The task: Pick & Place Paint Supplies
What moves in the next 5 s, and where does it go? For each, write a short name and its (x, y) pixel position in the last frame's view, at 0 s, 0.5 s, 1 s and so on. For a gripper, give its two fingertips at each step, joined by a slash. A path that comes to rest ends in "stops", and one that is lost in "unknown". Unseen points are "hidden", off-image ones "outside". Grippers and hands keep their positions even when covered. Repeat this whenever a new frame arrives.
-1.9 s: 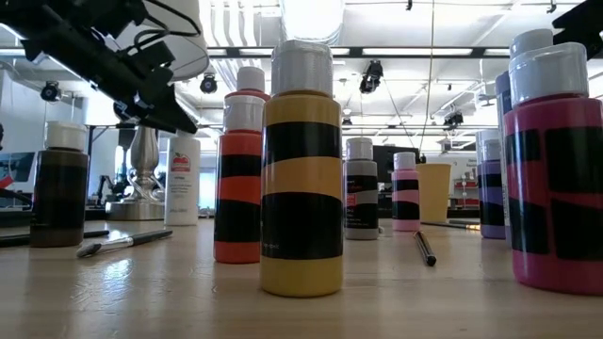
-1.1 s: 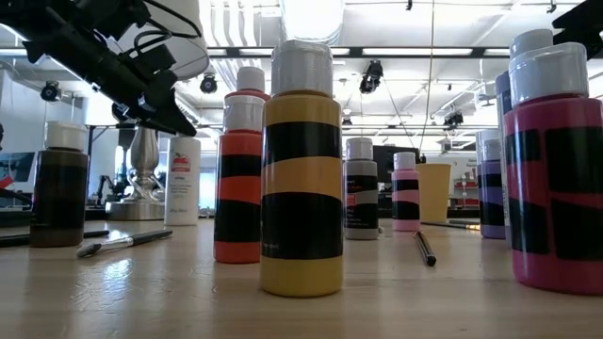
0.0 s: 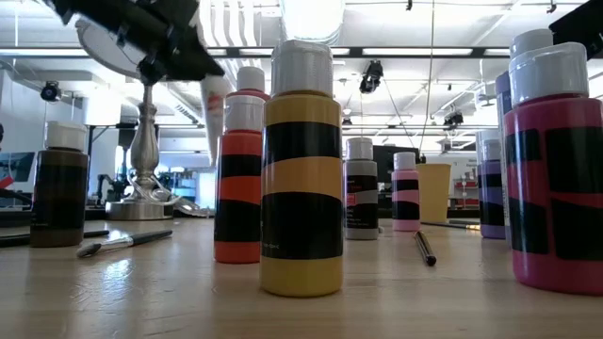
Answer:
white paint bottle with apple logo: (220, 115) (260, 83) hidden hidden hidden hidden hidden hidden hidden hidden hidden
robot's left gripper: (217, 70)/(223, 64) (257, 39)/(263, 34) (276, 63)/(285, 60) (278, 97)/(288, 96) (277, 109)/(287, 108) (280, 121)/(290, 120) (282, 128)/(292, 128) (281, 136)/(291, 137) (282, 142)/(291, 143) (281, 142)/(293, 142) (286, 120)/(300, 118)

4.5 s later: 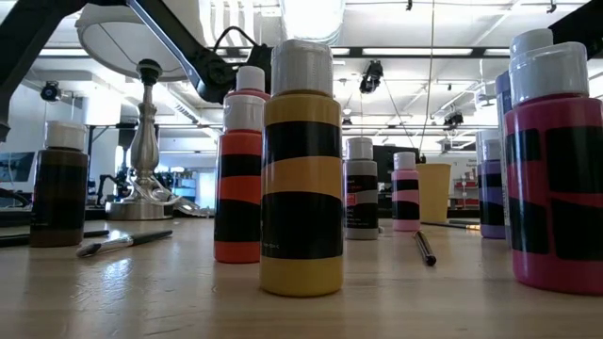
robot's left gripper: (281, 142)/(293, 142) (286, 120)/(300, 118) (300, 51)/(311, 42) outside outside outside outside outside outside outside outside

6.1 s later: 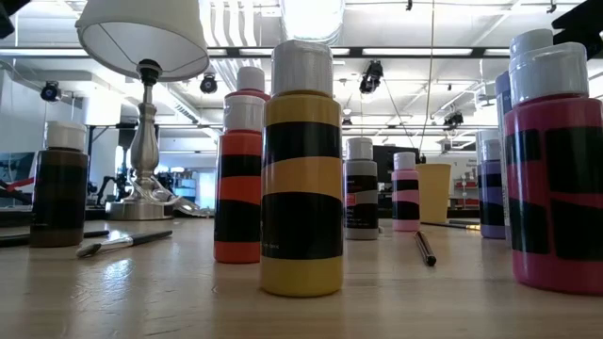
large yellow paint bottle: hidden (1, 64) (5, 82) (126, 48) (239, 20) (279, 41) hidden hidden hidden hidden hidden
robot's left gripper: (6, 25)/outside outside outside outside outside outside (282, 50)/(291, 48) (288, 86)/(297, 85) (286, 102)/(295, 102) (284, 125)/(293, 125) (285, 138)/(294, 138)

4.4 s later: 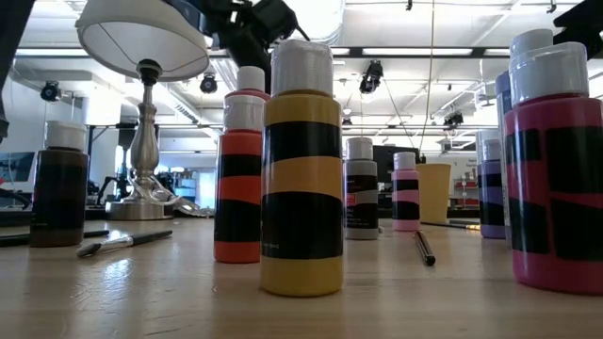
robot's left gripper: (283, 121)/(292, 121) (285, 135)/(294, 135) (286, 142)/(295, 142) (282, 143)/(291, 143) (280, 145)/(290, 145) (275, 140)/(289, 138) (278, 98)/(292, 90) (273, 22)/(283, 6) (254, 12)/outside (237, 17)/(245, 2) (228, 29)/(236, 16)

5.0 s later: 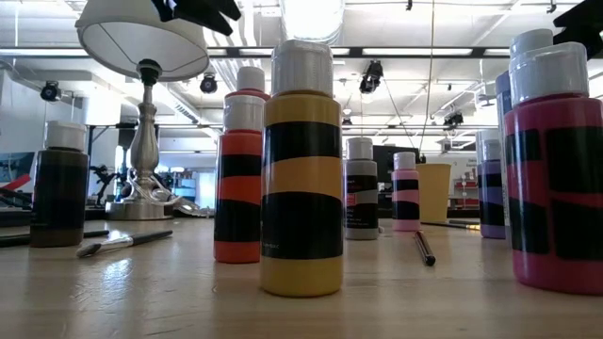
robot's left gripper: (228, 29)/(236, 16) (226, 31)/(233, 17) (218, 25)/(226, 14) (210, 29)/(214, 13) (217, 37)/(215, 16) (211, 57)/(209, 40) (215, 60)/(211, 39) (233, 65)/(231, 47) (243, 84)/(244, 71) (252, 92)/(255, 79) (255, 94)/(258, 82)

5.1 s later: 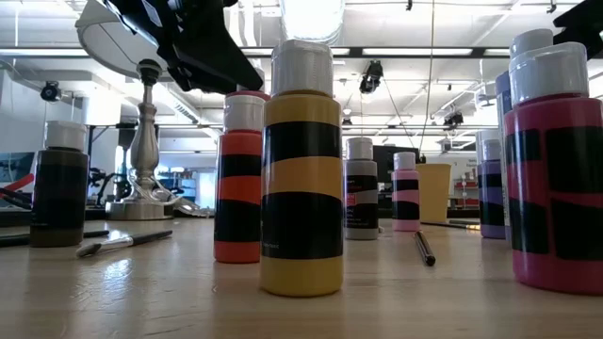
large red paint bottle: (248, 151) (250, 152) (250, 152) (286, 96) (310, 76) (311, 87) hidden hidden hidden hidden hidden
robot's left gripper: (255, 93)/(258, 83) (257, 92)/(259, 85) (256, 91)/(258, 84) (286, 37)/(289, 29) (304, 5)/outside (297, 35)/(304, 30) (306, 75)/(314, 72) (307, 103)/(315, 101) (301, 114)/(309, 113) (302, 131)/(309, 131) (301, 140)/(309, 140)

